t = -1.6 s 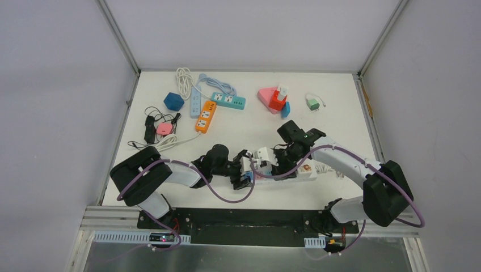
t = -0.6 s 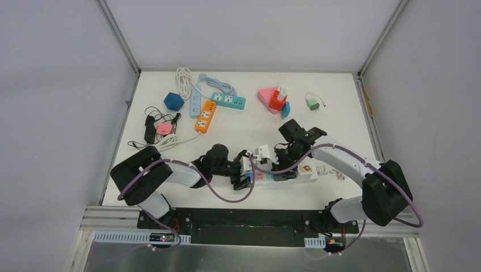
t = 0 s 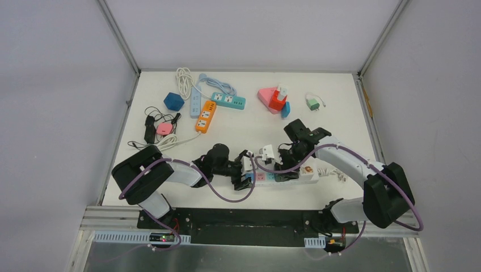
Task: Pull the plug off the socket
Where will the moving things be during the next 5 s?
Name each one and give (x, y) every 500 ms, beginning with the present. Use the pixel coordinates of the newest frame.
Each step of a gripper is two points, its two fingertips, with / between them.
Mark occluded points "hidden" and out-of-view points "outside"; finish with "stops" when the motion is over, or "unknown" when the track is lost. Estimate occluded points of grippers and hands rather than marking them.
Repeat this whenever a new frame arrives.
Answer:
dark green cube plug: (283, 174) (283, 175) (283, 176) (282, 176) (280, 176) (279, 176) (281, 164) (298, 139) (321, 118) (333, 108) (336, 103)
robot's left gripper: (256, 166)/(257, 183) (256, 166)/(257, 183) (256, 167)/(257, 184) (257, 167)/(258, 183) (257, 167)/(258, 183) (259, 165)/(260, 182) (259, 165)/(260, 182) (256, 161)/(260, 181) (254, 149)/(260, 170) (238, 133)/(252, 152) (224, 137)/(239, 155)
robot's right gripper: (281, 180)/(278, 167) (281, 180)/(278, 167) (281, 182)/(278, 169) (283, 181)/(279, 168) (281, 181)/(279, 168) (277, 181)/(274, 169) (279, 172)/(277, 160) (293, 140)/(299, 131) (320, 115)/(332, 114) (329, 103)/(341, 104) (333, 101)/(346, 101)

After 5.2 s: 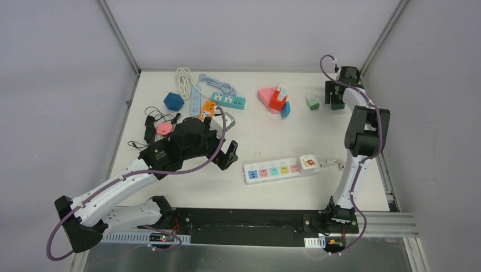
robot's left gripper: (224, 137)/(239, 156) (224, 139)/(239, 157) (229, 144)/(242, 162) (235, 149)/(248, 166) (238, 150)/(251, 164) (242, 151)/(254, 164) (244, 155)/(256, 168) (246, 156)/(258, 169) stops
robot's right gripper: (330, 102)/(347, 101) (325, 104)/(343, 103) (324, 101)/(343, 99) (302, 126)/(315, 114) (298, 144)/(305, 128) (298, 149)/(304, 133) (299, 153)/(304, 137) (302, 160)/(305, 141) (308, 169)/(304, 148) (306, 176)/(301, 155) (305, 171)/(302, 154)

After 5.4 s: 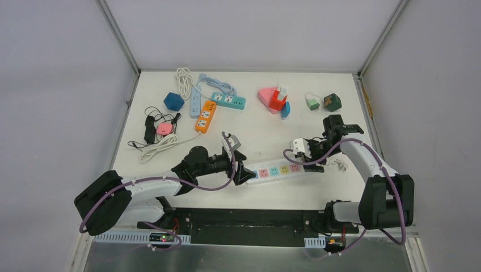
white power strip with coloured sockets: (282, 170) (280, 171) (275, 174) (272, 176) stops
white cube plug: (309, 163) (308, 164) (303, 166) (300, 167) stops
robot's left gripper: (248, 156)/(257, 173) (251, 158)/(258, 177) (260, 160)/(264, 181) (266, 164)/(268, 186) (264, 161)/(268, 183) (262, 162)/(265, 184) (260, 164)/(263, 186) (262, 167)/(265, 182) stops
robot's right gripper: (305, 171)/(302, 155) (306, 170)/(302, 157) (298, 176)/(293, 163) (295, 175)/(292, 162) stops

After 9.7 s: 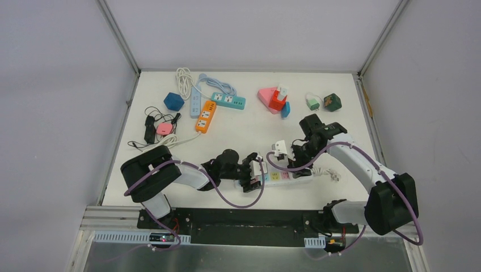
white cube plug: (298, 171) (300, 170) (301, 169) (303, 168) (305, 168) (303, 168) (302, 166) (309, 152) (321, 132) (327, 126) (333, 120)
robot's left gripper: (263, 165)/(265, 183) (263, 165)/(266, 182) (263, 165)/(265, 182) (264, 164)/(267, 181) (264, 165)/(267, 182) (265, 164)/(267, 182) (264, 164)/(268, 181) (264, 163)/(268, 181) (259, 160)/(266, 180) (252, 153)/(261, 174) (243, 165)/(253, 184)
robot's right gripper: (293, 176)/(290, 164) (294, 175)/(291, 162) (293, 176)/(291, 163) (297, 173)/(295, 160) (299, 173)/(298, 161) (300, 173)/(298, 161) (289, 178)/(286, 165) (301, 157)/(304, 147) (317, 126)/(327, 120) (324, 117)/(335, 116) (331, 112)/(343, 114)

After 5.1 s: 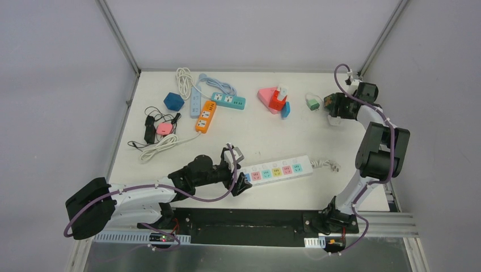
robot's left gripper: (243, 164)/(253, 183) (244, 164)/(254, 183) (244, 165)/(254, 184) (244, 165)/(254, 183) (247, 165)/(257, 182) (250, 164)/(261, 181) (250, 164)/(261, 181) (249, 163)/(260, 180) (245, 161)/(258, 177) (237, 153)/(252, 168) (233, 153)/(248, 167)
robot's right gripper: (331, 113)/(343, 114) (326, 114)/(340, 112) (323, 115)/(341, 111) (320, 111)/(337, 104) (302, 131)/(312, 117) (299, 147)/(305, 130) (299, 151)/(304, 133) (296, 157)/(300, 139) (288, 170)/(287, 150) (282, 177)/(279, 156) (281, 179)/(277, 159)

